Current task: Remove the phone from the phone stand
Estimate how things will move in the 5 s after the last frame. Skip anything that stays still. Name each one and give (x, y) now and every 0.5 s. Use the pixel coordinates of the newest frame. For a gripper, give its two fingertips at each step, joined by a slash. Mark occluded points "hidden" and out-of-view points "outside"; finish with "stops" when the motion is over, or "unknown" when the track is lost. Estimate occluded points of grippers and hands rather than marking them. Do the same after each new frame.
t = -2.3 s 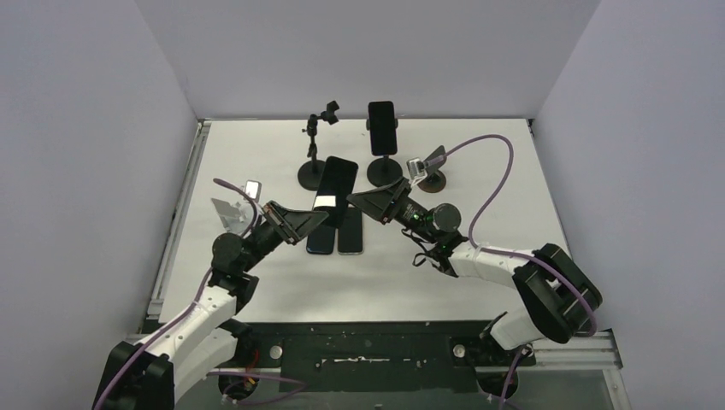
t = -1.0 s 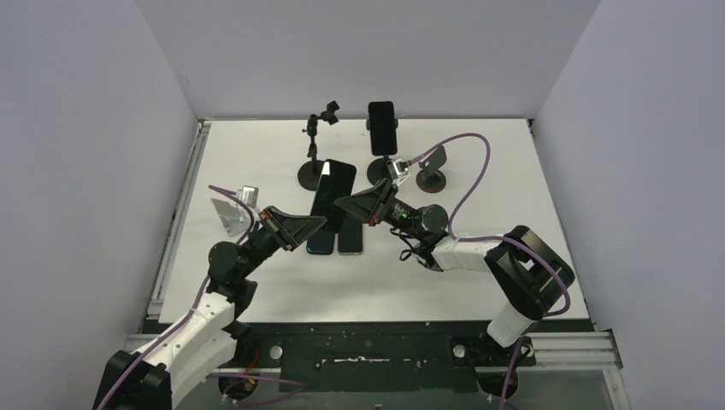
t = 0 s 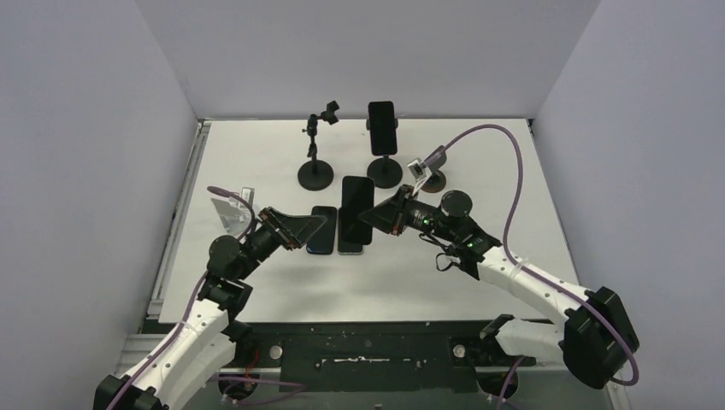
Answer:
black smartphone: (357, 210) (386, 234) (388, 239) (383, 234) (380, 231) stops
robot's left gripper: (316, 216)/(325, 216) (311, 189)/(333, 194) (327, 207)/(343, 215) (335, 216)/(345, 222) (332, 213)/(343, 219) (331, 212)/(342, 217) (329, 211)/(341, 216) (329, 211)/(341, 216) (329, 211)/(341, 216) (307, 209)/(327, 205) (332, 191)/(355, 190)
robot's right gripper: (360, 214)/(361, 213) (390, 240)/(392, 240) (387, 242)/(390, 242) (384, 235)/(387, 236) (380, 231)/(383, 232) (379, 227)/(385, 231) (381, 223)/(392, 227) (384, 225)/(395, 228) (380, 226)/(392, 230) (402, 201)/(418, 204) (421, 188)/(443, 192)

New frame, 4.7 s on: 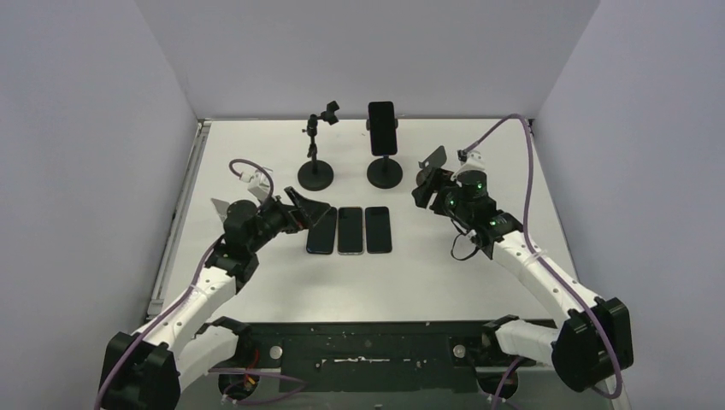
robot's left gripper: (308, 208)/(329, 205) (344, 175)/(367, 173) (357, 160)/(379, 157) (367, 154)/(388, 151) (378, 149)/(393, 148) (380, 149)/(389, 147) (381, 150)/(387, 149) (383, 148)/(388, 147) (385, 148)/(387, 147) (389, 147)/(390, 147) (391, 149)/(393, 149)
robot's right gripper: (414, 192)/(436, 197) (424, 192)/(447, 195) (424, 196)/(447, 199) (426, 198)/(448, 200) (428, 199)/(450, 201) (428, 200)/(450, 202) (428, 201)/(451, 202) (429, 201)/(451, 203) (429, 203)/(451, 205) stops

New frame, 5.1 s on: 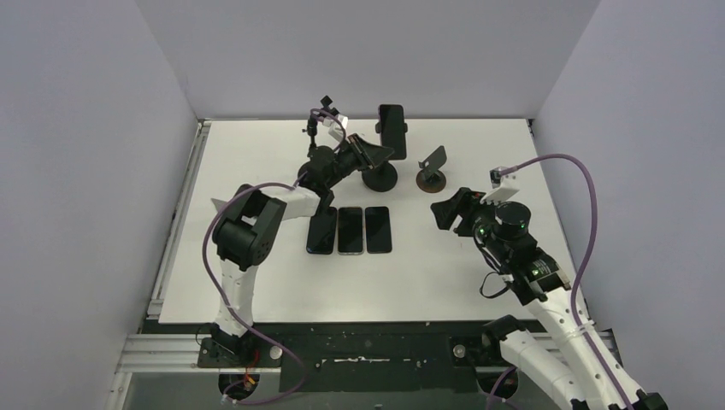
black smartphone: (393, 131) (395, 133) (406, 147) (431, 196) (432, 201) (431, 205) (429, 209) stops
black round-base phone stand: (385, 157) (387, 159) (397, 173) (421, 221) (425, 226) (427, 229) stops
robot's left gripper: (392, 150)/(393, 149) (392, 149)/(393, 149) (405, 167)/(406, 167) (428, 215)/(429, 215) (430, 217)/(431, 217) (430, 224)/(430, 224) (425, 228)/(427, 228) (404, 230)/(411, 233) (371, 198)/(391, 199) (360, 169)/(382, 175) (356, 189)/(378, 197)
robot's right gripper: (433, 205)/(456, 207) (437, 201)/(460, 203) (455, 189)/(482, 190) (469, 187)/(499, 187) (467, 190)/(496, 190) (465, 193)/(494, 193) (465, 193)/(494, 193) (460, 192)/(493, 193) (448, 188)/(482, 195) (438, 200)/(474, 202) (408, 190)/(448, 189)

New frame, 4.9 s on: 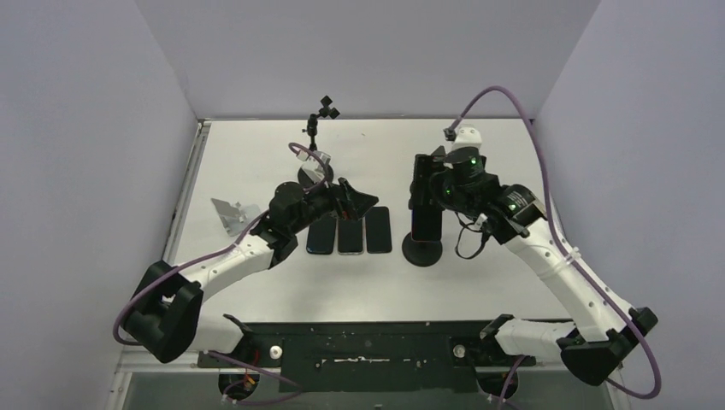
robot's left gripper: (356, 190)/(378, 198) (360, 190)/(383, 201) (360, 191)/(383, 203) (362, 195)/(385, 206) (363, 196)/(386, 207) (364, 197)/(387, 208) (365, 198)/(388, 209) (381, 205)/(395, 220) (403, 218)/(417, 234) (405, 223)/(414, 232) (405, 224)/(414, 231)
robot's right gripper: (413, 187)/(452, 187) (413, 187)/(452, 186) (412, 182)/(450, 180) (411, 182)/(449, 180) (408, 186)/(444, 183) (408, 189)/(443, 186) (408, 191)/(441, 188) (408, 192)/(437, 189) (407, 193)/(436, 189) (408, 196)/(437, 192) (409, 199)/(439, 195)

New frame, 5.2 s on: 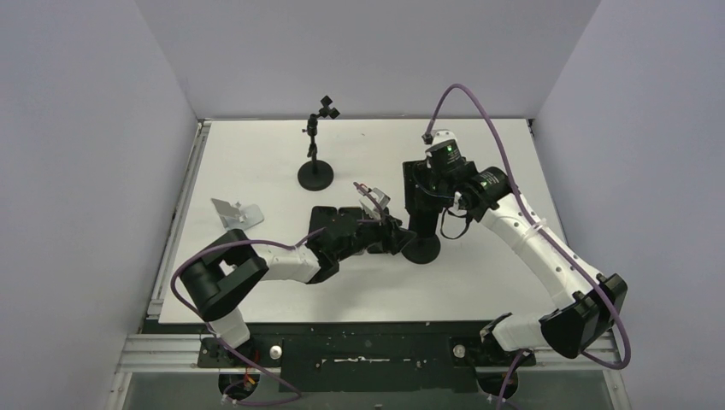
robot's left gripper: (403, 222)/(415, 232) (400, 219)/(417, 232) (382, 218)/(405, 234) (375, 221)/(399, 235) (376, 224)/(400, 239) (377, 225)/(400, 240) (377, 224)/(400, 239) (382, 209)/(405, 223) (398, 201)/(413, 210) (405, 201)/(415, 208) (410, 206)/(414, 209)

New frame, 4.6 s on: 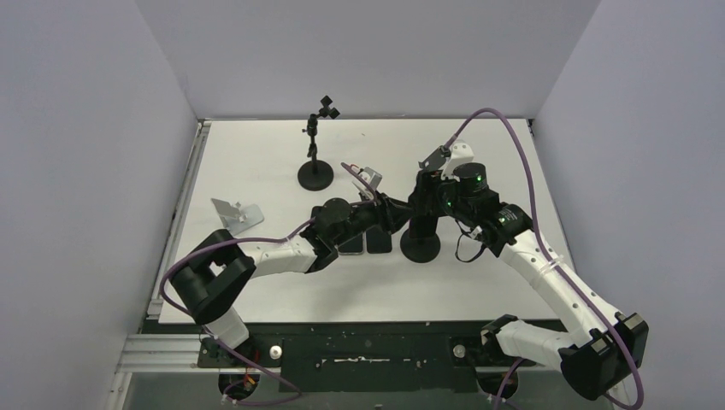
robot's left gripper: (409, 204)/(415, 209) (410, 206)/(414, 209) (406, 208)/(410, 210) (404, 208)/(407, 210) (403, 208)/(406, 209) (404, 208)/(406, 209) (396, 199)/(396, 199) (383, 200)/(405, 210) (356, 209)/(387, 215) (318, 210)/(352, 203) (330, 212)/(363, 215)

